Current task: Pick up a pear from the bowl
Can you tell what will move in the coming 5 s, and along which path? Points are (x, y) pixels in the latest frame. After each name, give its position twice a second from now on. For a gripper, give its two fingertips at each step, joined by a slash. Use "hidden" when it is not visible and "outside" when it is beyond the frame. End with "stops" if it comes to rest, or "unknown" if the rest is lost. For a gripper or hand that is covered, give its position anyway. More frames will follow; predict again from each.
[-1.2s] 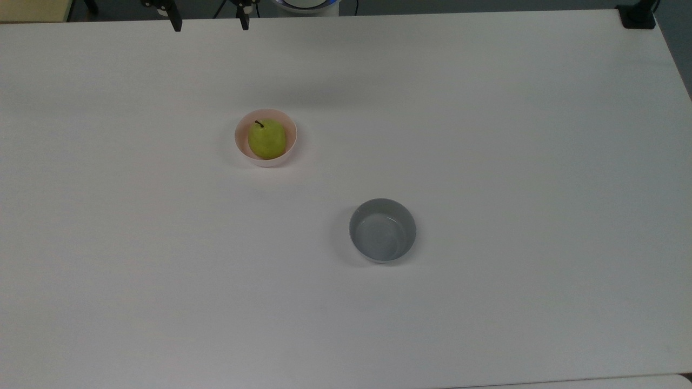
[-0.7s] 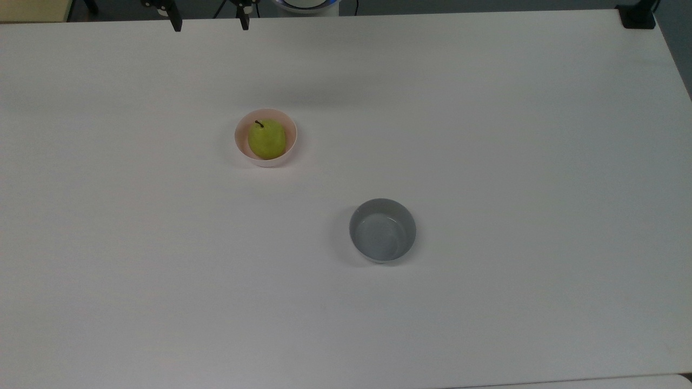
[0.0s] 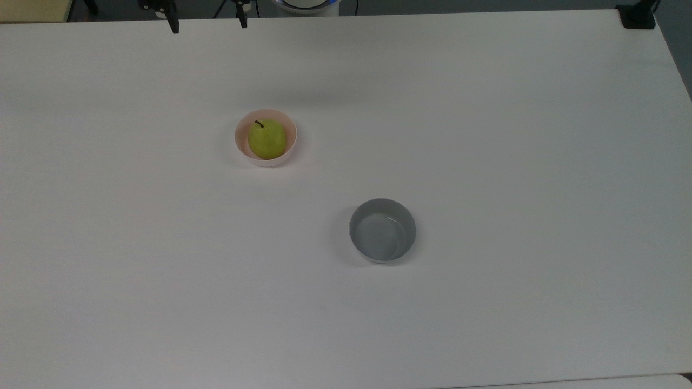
green pear: (267, 139) (267, 139) (267, 139) (267, 139) (267, 139) (269, 139) (270, 139) (260, 124) (244, 96) (229, 59) (169, 51)
gripper: (179, 29)/(241, 24) (198, 47)/(256, 36) (219, 89)/(270, 77) (232, 120)/(279, 108) (238, 138)/(283, 126) (250, 147)/(287, 136) (253, 149)/(283, 140) (247, 144)/(279, 135) (224, 101)/(262, 93) (207, 62)/(250, 58) (146, 55)/(189, 52)

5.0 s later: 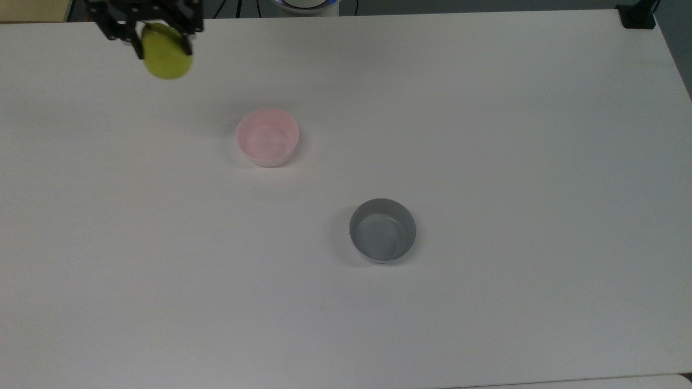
green pear: (166, 51) (100, 63) (84, 99) (93, 130) (102, 145) stops
gripper: (141, 54)/(184, 51) (66, 57)/(109, 55) (64, 102)/(102, 101) (74, 134)/(109, 135) (84, 150)/(117, 151) (77, 148)/(123, 150) (66, 146)/(116, 148) (60, 103)/(113, 108) (85, 51)/(138, 62) (140, 21)/(193, 35) (173, 9)/(231, 16)

